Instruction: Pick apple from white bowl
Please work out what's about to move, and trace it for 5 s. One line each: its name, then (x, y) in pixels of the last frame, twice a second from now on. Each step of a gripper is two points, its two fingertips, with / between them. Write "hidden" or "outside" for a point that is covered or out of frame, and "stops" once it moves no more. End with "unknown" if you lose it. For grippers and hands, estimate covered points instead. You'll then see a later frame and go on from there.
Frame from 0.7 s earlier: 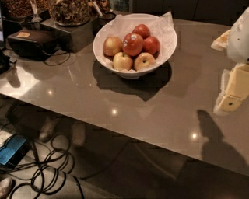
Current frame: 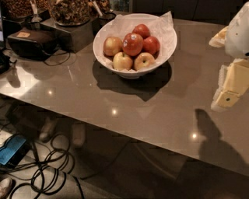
robot gripper: (216, 109)/(210, 44) (200, 101)/(192, 37) (196, 98)/(188, 35) (168, 78)/(167, 24) (156, 69)/(158, 19) (150, 63)/(153, 15) (137, 51)/(144, 10) (134, 48)/(141, 10) (132, 47)/(140, 14) (131, 47)/(139, 18) (130, 48)/(139, 21)

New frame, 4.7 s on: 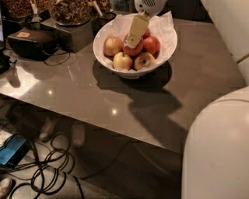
red apple with stickers: (133, 44) (133, 44) (133, 44) (133, 44) (133, 44) (133, 44) (133, 44) (133, 44) (133, 44) (130, 43) (128, 44)
robot gripper: (130, 47)/(139, 19) (130, 49)/(138, 22) (129, 51)/(138, 26) (128, 54)/(137, 29) (128, 56)/(136, 32) (128, 58)/(136, 35) (128, 60)/(135, 37) (130, 56)/(135, 39) (130, 55)/(135, 39) (128, 55)/(133, 38) (126, 56)/(131, 38)

